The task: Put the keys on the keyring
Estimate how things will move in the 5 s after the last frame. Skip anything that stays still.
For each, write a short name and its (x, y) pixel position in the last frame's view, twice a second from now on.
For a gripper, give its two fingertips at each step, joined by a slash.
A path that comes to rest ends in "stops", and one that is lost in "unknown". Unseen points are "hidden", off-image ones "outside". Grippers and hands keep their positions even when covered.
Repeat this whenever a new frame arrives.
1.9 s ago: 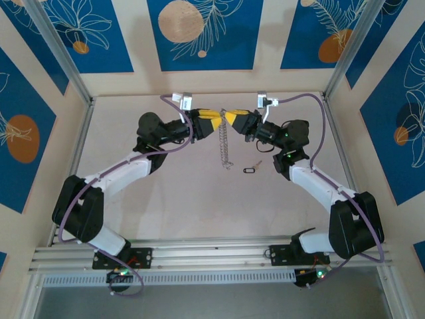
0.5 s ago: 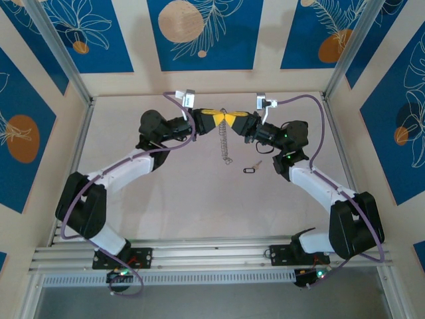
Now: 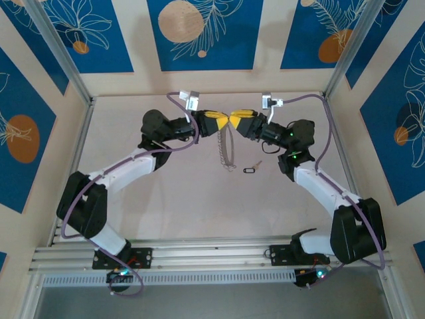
large metal keyring with clips: (226, 144) (233, 144) (231, 142) (228, 145) (231, 146) (229, 146) (230, 147) (230, 145) (230, 140) (230, 135) (227, 136)
robot's right gripper: (231, 117)/(232, 113) (242, 126)/(244, 121) (240, 132)/(241, 128) (239, 128)/(240, 125) (234, 124)/(234, 122) (233, 123)/(233, 123) (233, 126)/(234, 123) (234, 125)/(234, 125) (236, 120)/(236, 120) (236, 114)/(236, 114) (230, 116)/(230, 116)

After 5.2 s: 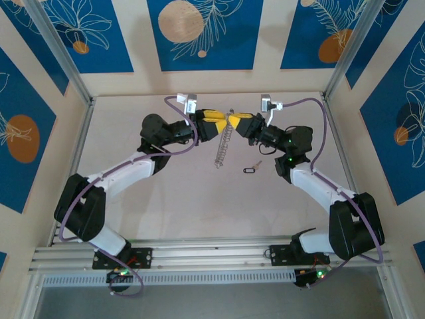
large metal keyring with clips: (225, 138) (223, 138) (224, 136) (228, 140) (229, 146) (227, 150) stops
robot's left gripper: (224, 116)/(225, 121) (224, 116)/(225, 120) (224, 117)/(224, 117) (226, 120)/(226, 120) (229, 124)/(229, 124) (230, 130)/(230, 130) (230, 131)/(230, 131) (230, 131)/(230, 131) (230, 130)/(230, 130) (230, 130)/(230, 130) (229, 120)/(229, 124)
robot's right gripper: (230, 117)/(230, 117) (228, 118)/(228, 118) (227, 118)/(227, 118) (239, 117)/(240, 114) (245, 130)/(246, 124) (239, 130)/(240, 126) (234, 130)/(235, 127) (233, 129)/(233, 128) stops

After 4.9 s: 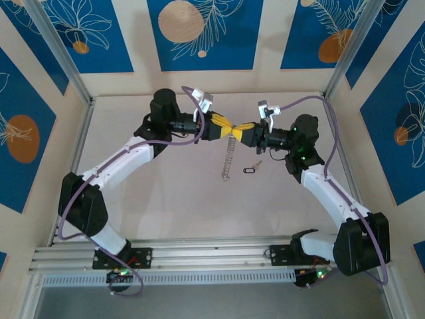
large metal keyring with clips: (230, 153) (232, 143) (233, 134) (228, 132) (228, 136) (222, 138) (224, 141) stops
robot's left gripper: (230, 126)/(230, 129) (224, 115)/(225, 120) (223, 113)/(223, 118) (223, 113)/(224, 117) (224, 116)/(226, 120) (213, 117)/(217, 122) (210, 115)/(213, 121) (215, 116)/(217, 121) (219, 118)/(219, 123) (222, 121)/(223, 125) (225, 124)/(225, 124)
robot's right gripper: (233, 130)/(233, 130) (236, 123)/(236, 123) (240, 111)/(240, 111) (234, 109)/(234, 109) (231, 111)/(231, 111) (226, 115)/(226, 115) (227, 118)/(227, 118) (226, 122)/(226, 122) stops

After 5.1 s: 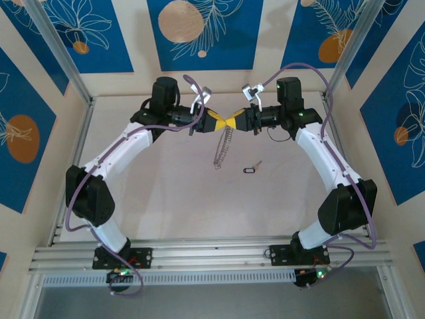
large metal keyring with clips: (224, 144) (226, 146) (222, 138) (214, 134) (213, 136) (209, 143) (204, 148) stops
robot's left gripper: (225, 124)/(225, 125) (227, 127)/(227, 127) (223, 117)/(223, 118) (212, 114)/(212, 114) (209, 119)/(209, 119) (206, 127)/(206, 127) (203, 129)/(203, 129) stops
robot's right gripper: (226, 122)/(226, 122) (242, 114)/(244, 111) (247, 121)/(251, 121) (250, 134)/(255, 136) (257, 144)/(263, 149) (259, 164)/(266, 169) (251, 165)/(257, 167) (250, 166)/(256, 166) (250, 166)/(254, 166) (252, 166)/(253, 166) (251, 157)/(251, 157)

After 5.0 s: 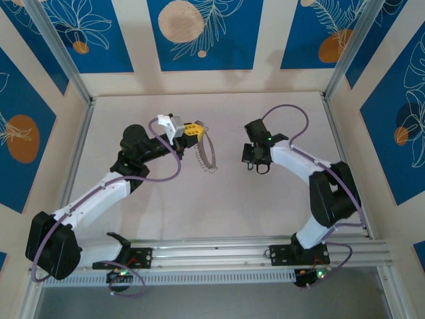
key with black tag: (251, 163) (245, 158) (240, 158) (240, 170) (240, 172) (240, 172) (240, 173) (240, 173) (240, 173) (240, 166) (239, 156)
robot's right gripper: (251, 157)/(252, 157) (245, 151)/(246, 151) (241, 152)/(241, 152) (239, 164)/(239, 164) (237, 166)/(237, 166) (236, 167)/(238, 168) (236, 167)/(238, 169) (236, 167)/(238, 168) (237, 168)/(238, 169) (237, 168)/(238, 168) (237, 162)/(238, 162)

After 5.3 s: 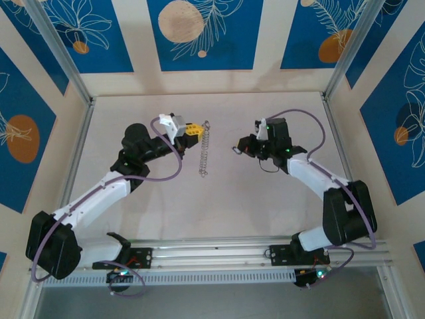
large metal keyring with clips: (205, 148) (208, 143) (211, 144) (213, 145) (216, 146) stops
key with black tag: (238, 150) (233, 131) (231, 129) (229, 130) (225, 133) (221, 135) (221, 134) (221, 134) (222, 134) stops
robot's left gripper: (203, 130)/(203, 130) (207, 126)/(207, 126) (209, 125)/(209, 125) (211, 128)/(211, 128) (214, 128)/(214, 128) (216, 129)/(216, 129) stops
robot's right gripper: (237, 145)/(237, 145) (237, 123)/(237, 123) (232, 115)/(232, 115) (232, 121)/(232, 121) (224, 128)/(224, 127) (221, 130)/(221, 130) (222, 129)/(222, 129) (222, 129)/(222, 129) (223, 128)/(223, 127) (223, 127)/(223, 126) (228, 126)/(228, 126)

